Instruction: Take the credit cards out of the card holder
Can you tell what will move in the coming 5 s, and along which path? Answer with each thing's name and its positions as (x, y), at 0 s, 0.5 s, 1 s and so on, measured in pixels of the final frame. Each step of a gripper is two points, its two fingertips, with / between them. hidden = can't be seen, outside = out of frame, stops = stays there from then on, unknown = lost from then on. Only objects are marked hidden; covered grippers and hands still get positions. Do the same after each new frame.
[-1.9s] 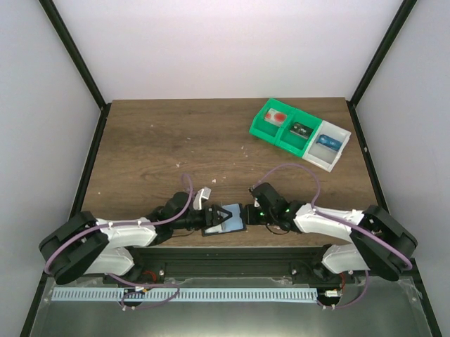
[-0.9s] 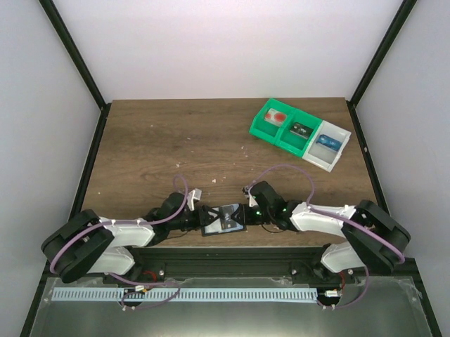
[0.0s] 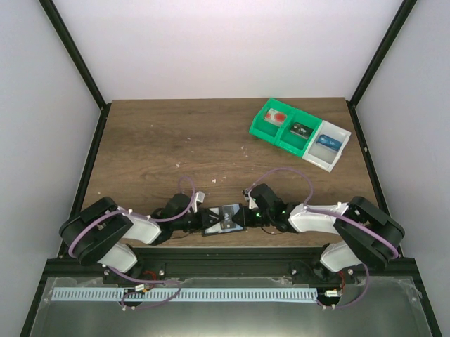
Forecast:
black credit card: (228, 217) (228, 217) (227, 217) (222, 217) (216, 214) (220, 222) (225, 230) (224, 233) (225, 233) (225, 226) (236, 196)
robot's left gripper: (218, 219)/(222, 218) (221, 219)/(223, 218) (223, 219)/(223, 219) (219, 220)/(219, 220) (211, 215)/(211, 215) (217, 219)/(217, 219) (218, 232)/(218, 232) (217, 235)/(217, 235) (217, 235)/(217, 235) (216, 226)/(216, 235) (197, 193)/(211, 201)
robot's right gripper: (232, 216)/(234, 216) (232, 216)/(234, 216) (232, 216)/(234, 216) (232, 216)/(234, 217) (232, 213)/(237, 213) (229, 200)/(233, 195) (229, 213)/(231, 209) (229, 216)/(229, 215) (228, 217)/(228, 217) (228, 216)/(228, 216) (241, 181)/(241, 181)

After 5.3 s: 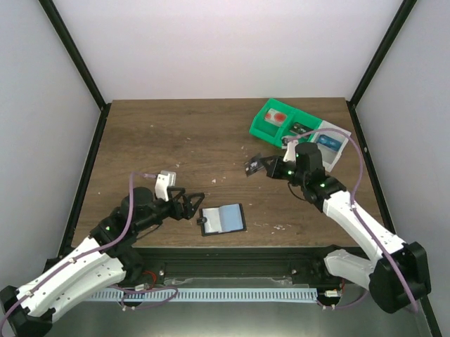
black credit card: (254, 165) (280, 144) (304, 126) (302, 127) (300, 127) (300, 127) (301, 126) (301, 126) (301, 127) (302, 127) hidden
robot's left gripper: (184, 188)/(204, 195) (184, 189)/(204, 196) (183, 188)/(202, 197) (183, 186)/(202, 197) (183, 186)/(202, 197) (184, 187)/(203, 197) (184, 187)/(203, 197) (184, 187)/(203, 198) (184, 187)/(203, 198) (183, 187)/(203, 196) (166, 172)/(191, 175)
robot's right gripper: (263, 156)/(263, 156) (305, 128)/(305, 128) (317, 116)/(317, 116) (313, 117)/(313, 117) (309, 114)/(309, 114) (308, 114)/(308, 114) (309, 113)/(309, 113) (309, 112)/(309, 112) (309, 112)/(310, 113) (306, 108)/(310, 112) (272, 116)/(291, 124)

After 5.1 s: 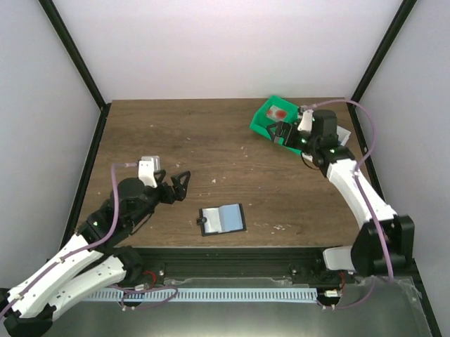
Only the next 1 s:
robot's left gripper: (164, 170)/(189, 172) (158, 168)/(181, 168) (160, 175)/(181, 176)
robot's right gripper: (269, 123)/(288, 130) (273, 161)/(290, 160) (273, 171)/(289, 170)

